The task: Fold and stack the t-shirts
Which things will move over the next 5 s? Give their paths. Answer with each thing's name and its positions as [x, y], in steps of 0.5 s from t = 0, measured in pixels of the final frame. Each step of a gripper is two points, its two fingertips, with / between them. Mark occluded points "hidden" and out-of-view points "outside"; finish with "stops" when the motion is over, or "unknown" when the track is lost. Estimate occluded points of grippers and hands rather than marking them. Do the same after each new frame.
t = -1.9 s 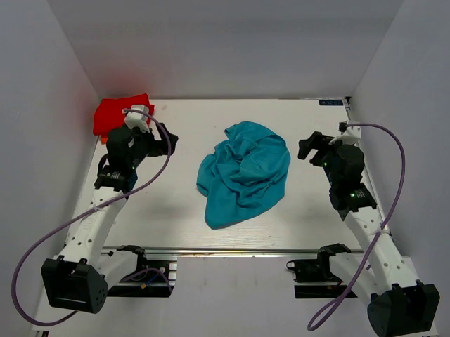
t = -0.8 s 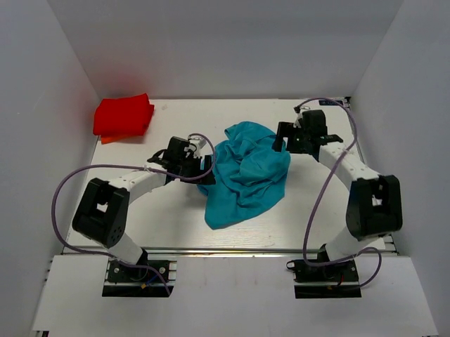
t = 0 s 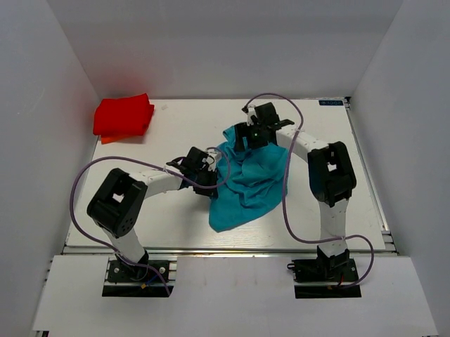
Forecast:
teal t-shirt: [247, 177] [245, 174] [241, 156] [242, 134] [243, 135] [240, 147] [235, 163] stops
robot's left gripper: [215, 196]/[217, 196] [214, 186]/[214, 186] [202, 144]/[202, 144] [166, 114]/[166, 114] [154, 105]/[154, 105] [186, 125]/[186, 125] [181, 133]/[200, 132] [168, 153]/[189, 150] [164, 173]/[184, 168] [165, 177]/[181, 172] [182, 176]/[182, 176]
robot's right gripper: [235, 150]/[250, 146] [243, 146]/[243, 146] [289, 104]/[289, 104] [343, 85]/[343, 85] [355, 84]/[355, 84] [314, 109]/[314, 109] [292, 124]/[303, 124] [291, 129]/[313, 131] [293, 152]/[314, 158] [293, 155]/[315, 161] [293, 167]/[314, 173]

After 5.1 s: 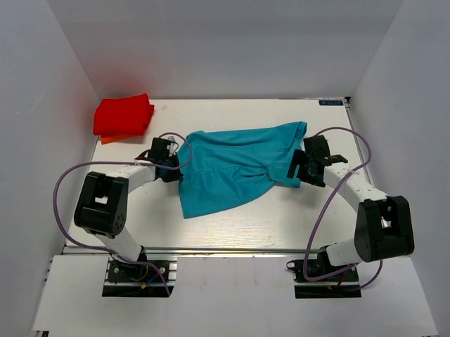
teal t-shirt: [236, 166] [236, 166] [236, 165] [241, 153] [245, 135] [254, 141] [262, 148] [253, 170] [241, 190] [237, 189] [236, 187]
robot's left gripper: [182, 178]/[182, 178] [181, 172]/[181, 172] [180, 171]/[180, 171] [171, 130]/[171, 130] [149, 102]/[149, 102] [115, 71]/[115, 71] [89, 77]/[89, 77] [118, 93]/[118, 93] [164, 122]/[164, 122] [175, 117]/[175, 117] [176, 117]/[176, 117]
robot's right gripper: [291, 176]/[312, 182] [289, 182]/[306, 187] [293, 182]/[293, 182] [310, 130]/[310, 130] [352, 82]/[352, 82] [394, 66]/[394, 66] outside [418, 99]/[418, 99] [321, 122]/[321, 122] [300, 119]/[300, 119] [299, 126]/[299, 126]

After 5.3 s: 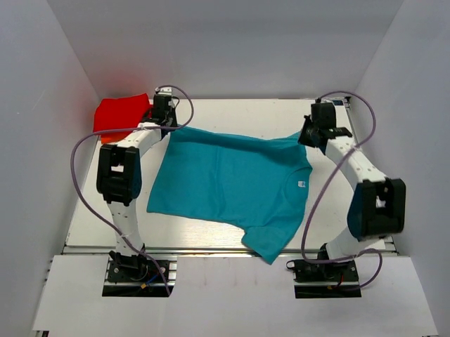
teal t-shirt: [235, 185] [233, 191] [232, 193] [231, 194] [231, 194] [238, 180] [242, 167] stops
robot's left gripper: [171, 125]/[171, 125] [165, 141]/[165, 141] [163, 151]/[163, 151] [147, 150]/[168, 144] [174, 142]/[193, 138] [175, 146]/[193, 141] [179, 135]/[196, 129] [161, 150]/[181, 142] [158, 199]/[178, 191] [166, 194]/[176, 190] [173, 191]/[173, 191]
robot's right gripper: [302, 140]/[302, 140] [293, 174]/[293, 174] [288, 199]/[290, 200] [283, 172]/[302, 181] [275, 166]/[293, 174] [280, 147]/[296, 156] [280, 135]/[297, 140] [280, 148]/[300, 150] [266, 206]/[286, 206] [268, 217]/[285, 215] [277, 215]/[277, 215]

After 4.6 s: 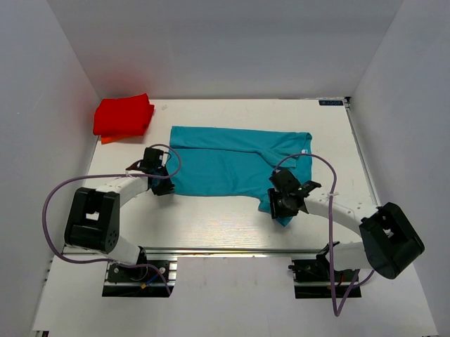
teal t-shirt: [242, 167] [242, 164] [242, 160] [241, 157] [239, 154] [236, 149] [236, 148] stops
robot's left gripper: [171, 192]/[173, 191] [173, 190]/[173, 190] [174, 169]/[174, 169] [177, 157]/[177, 157] [176, 147]/[176, 147] [177, 137]/[177, 137] [177, 134]/[178, 134] [167, 137]/[184, 129] [167, 131]/[185, 124] [170, 143]/[188, 137] [169, 135]/[188, 130]
robot's right gripper: [272, 216]/[281, 215] [277, 214]/[277, 214] [274, 192]/[274, 192] [283, 175]/[283, 175] [285, 165]/[285, 165] [283, 154]/[283, 154] [281, 147]/[282, 146] [276, 133]/[289, 126] [273, 136]/[292, 131] [251, 152]/[267, 148] [244, 129]/[260, 127]

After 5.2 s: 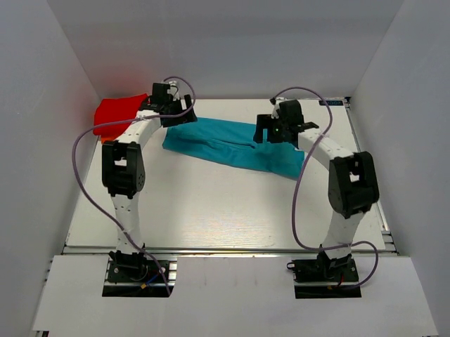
robot's left gripper: [179, 124]/[197, 120] [179, 138]/[197, 135] [171, 138]/[190, 134] [176, 143]/[183, 142] [181, 140]/[181, 140] [185, 116]/[186, 116] [175, 122]/[192, 117] [181, 119]/[192, 115] [188, 119]/[191, 118] [187, 130]/[187, 130] [173, 141]/[173, 141]
robot's right gripper: [254, 139]/[272, 138] [258, 161]/[277, 162] [260, 164]/[279, 165] [261, 163]/[280, 164] [261, 163]/[280, 164] [261, 162]/[280, 163] [262, 162]/[281, 162] [263, 162]/[281, 162] [264, 162]/[283, 162] [264, 162]/[283, 162] [267, 168]/[287, 168]

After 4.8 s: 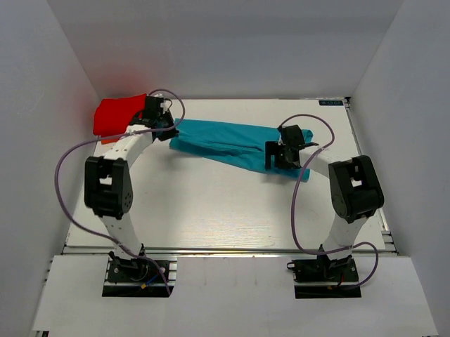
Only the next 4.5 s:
teal t-shirt: [241, 147] [242, 149] [242, 149] [242, 150] [242, 150] [237, 157] [227, 170] [224, 181] [224, 181] [230, 174]
robot's left gripper: [176, 135]/[176, 135] [170, 152]/[170, 152] [174, 138]/[174, 138] [178, 129]/[178, 129] [173, 130]/[190, 121] [189, 144]/[207, 140] [205, 210]/[223, 209] [230, 212]/[245, 220] [176, 174]/[199, 171] [167, 189]/[188, 183]
robot's right gripper: [267, 166]/[286, 166] [268, 169]/[287, 168] [268, 169]/[287, 168] [268, 169]/[287, 168] [268, 169]/[288, 168] [273, 162]/[293, 164] [258, 139]/[276, 142] [244, 128]/[261, 127] [232, 166]/[250, 164] [238, 160]/[258, 160]

